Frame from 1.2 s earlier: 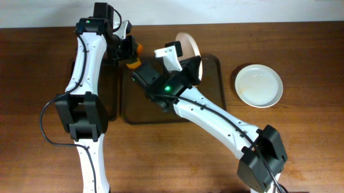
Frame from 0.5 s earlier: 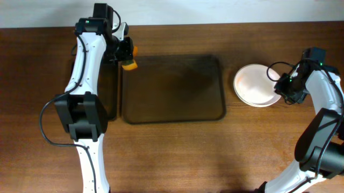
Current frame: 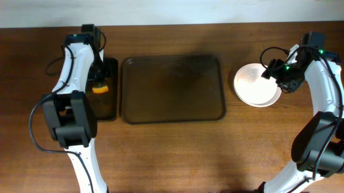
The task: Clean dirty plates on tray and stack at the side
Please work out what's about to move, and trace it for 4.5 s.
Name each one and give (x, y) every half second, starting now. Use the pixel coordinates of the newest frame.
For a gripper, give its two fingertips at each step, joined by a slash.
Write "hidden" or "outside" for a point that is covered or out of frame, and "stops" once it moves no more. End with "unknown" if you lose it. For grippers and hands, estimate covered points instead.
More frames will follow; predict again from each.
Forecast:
orange and green sponge: (100, 83) (102, 91) stops
robot's left gripper: (101, 82)/(101, 82) (73, 45)/(102, 43) (75, 41)/(106, 38) (76, 41)/(106, 39) (76, 41)/(106, 39) (47, 25)/(87, 20) (46, 25)/(86, 20) (77, 121)/(107, 117) (77, 126)/(106, 121) (77, 126)/(106, 121)
robot's right gripper: (262, 76)/(277, 84) (276, 68)/(293, 75) (280, 113)/(317, 116) (245, 117)/(275, 115) (245, 119)/(273, 118) stops

